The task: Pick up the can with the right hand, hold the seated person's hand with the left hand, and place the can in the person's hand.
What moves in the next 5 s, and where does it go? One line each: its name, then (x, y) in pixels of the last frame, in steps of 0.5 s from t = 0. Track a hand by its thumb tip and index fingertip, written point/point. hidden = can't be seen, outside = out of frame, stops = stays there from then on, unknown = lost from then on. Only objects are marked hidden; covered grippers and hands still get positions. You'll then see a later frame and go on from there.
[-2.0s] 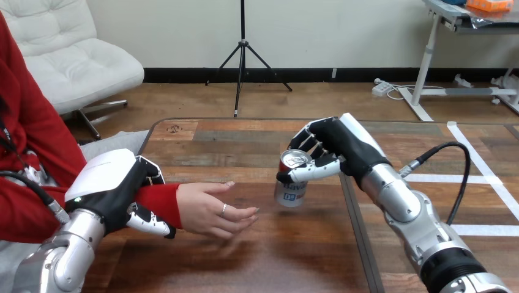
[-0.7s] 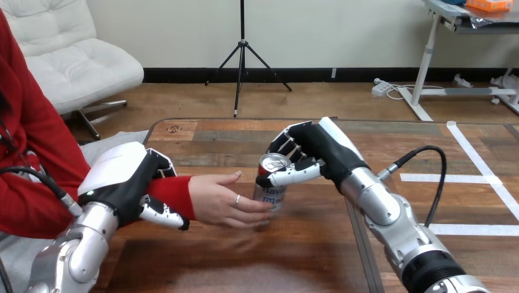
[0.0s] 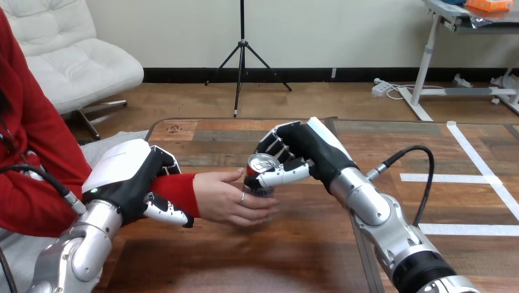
red and silver can: (259, 184) (252, 179) (247, 175) (246, 172) (246, 170) (246, 168) (249, 162) (260, 140) (271, 124) (281, 139) (284, 174)
left robot hand: (190, 223)/(179, 176) (190, 223)/(179, 176) (190, 223)/(179, 176) (190, 222)/(179, 176) (191, 220)/(180, 172) (192, 218)/(181, 169) (196, 211)/(183, 162) (214, 185)/(191, 140) (230, 165)/(199, 125) (237, 175)/(205, 140) (238, 194)/(209, 164)
right robot hand: (246, 182)/(255, 153) (236, 178)/(245, 150) (232, 175)/(241, 146) (231, 173)/(239, 143) (232, 170)/(239, 141) (232, 167)/(239, 139) (233, 160)/(239, 133) (236, 136)/(241, 114) (242, 115)/(243, 101) (262, 114)/(251, 109) (285, 139)/(265, 125)
person's right hand: (243, 169)/(277, 202) (242, 170)/(273, 199) (239, 169)/(265, 195) (237, 166)/(264, 191) (236, 164)/(265, 188) (236, 161)/(265, 186) (237, 155)/(267, 180) (243, 133)/(278, 158) (251, 118)/(289, 145) (267, 130)/(297, 165) (277, 152)/(300, 187)

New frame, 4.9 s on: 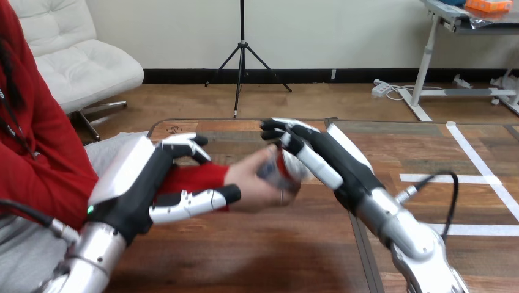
red and silver can: (283, 168) (288, 197) (294, 225) (299, 253) (302, 245) (298, 231) (294, 225) (279, 214) (270, 209) (270, 213) (271, 214)
left robot hand: (238, 192)/(208, 161) (234, 203)/(212, 177) (230, 213)/(215, 193) (226, 224)/(218, 210) (222, 224)/(222, 208) (223, 225)/(225, 199) (229, 231)/(226, 193) (234, 235)/(222, 191) (236, 237)/(220, 192) (239, 239)/(219, 194) (242, 241)/(220, 198)
right robot hand: (281, 138)/(261, 125) (305, 143)/(281, 127) (329, 148)/(300, 130) (354, 152)/(319, 132) (376, 177)/(329, 150) (385, 190)/(328, 166) (391, 196)/(325, 173) (393, 195)/(314, 176) (397, 192)/(304, 180) (402, 190)/(297, 184) (408, 188)/(292, 188)
person's right hand: (276, 146)/(300, 185) (284, 175)/(299, 194) (293, 204)/(299, 203) (302, 232)/(298, 211) (292, 227)/(298, 198) (276, 216)/(287, 181) (269, 214)/(279, 174) (249, 205)/(259, 166) (237, 202)/(247, 164) (237, 207)/(245, 171) (240, 207)/(247, 180)

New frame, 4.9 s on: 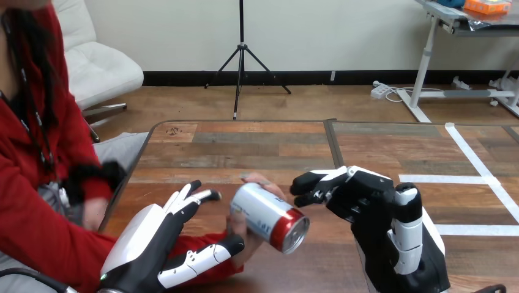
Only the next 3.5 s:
red and silver can: (269, 217) (276, 203) (276, 189) (251, 173) (221, 157) (187, 153) (157, 172) (159, 172)
left robot hand: (242, 241)/(219, 196) (242, 238)/(222, 206) (242, 235)/(223, 213) (241, 233)/(217, 203) (239, 227)/(208, 181) (235, 210)/(187, 146) (209, 202)/(182, 128) (204, 212)/(187, 134)
right robot hand: (406, 189)/(291, 188) (413, 186)/(293, 187) (420, 183)/(296, 187) (423, 181)/(298, 185) (423, 181)/(298, 185) (424, 180)/(300, 183) (415, 178)/(312, 155) (406, 182)/(337, 139)
person's right hand: (237, 212)/(243, 176) (253, 188)/(260, 194) (262, 168)/(272, 204) (238, 161)/(264, 186) (206, 156)/(238, 167) (170, 158)/(206, 162) (144, 177)/(180, 180) (146, 178)/(178, 185)

